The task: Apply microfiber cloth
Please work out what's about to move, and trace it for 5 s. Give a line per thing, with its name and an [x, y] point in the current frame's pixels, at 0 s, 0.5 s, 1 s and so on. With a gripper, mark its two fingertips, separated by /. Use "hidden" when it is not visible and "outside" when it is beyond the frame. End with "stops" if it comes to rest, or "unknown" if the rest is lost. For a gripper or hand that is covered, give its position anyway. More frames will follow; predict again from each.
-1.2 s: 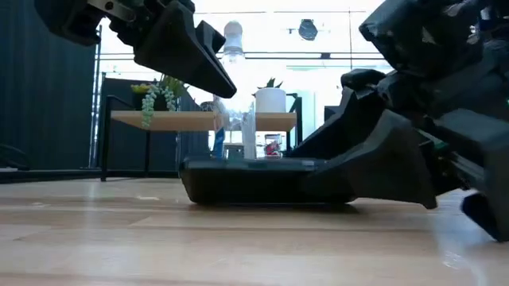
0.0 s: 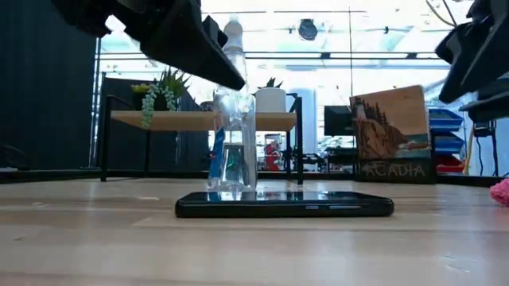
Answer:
left gripper: [241, 87]/[243, 82] [201, 71]/[202, 68] [161, 56]/[160, 53] [132, 61]/[130, 58] [125, 66]/[123, 63] stops
right gripper: [444, 99]/[438, 52] [419, 91]/[418, 64] [395, 83]/[398, 76] [393, 85]/[397, 86] [399, 76]/[403, 77] stops

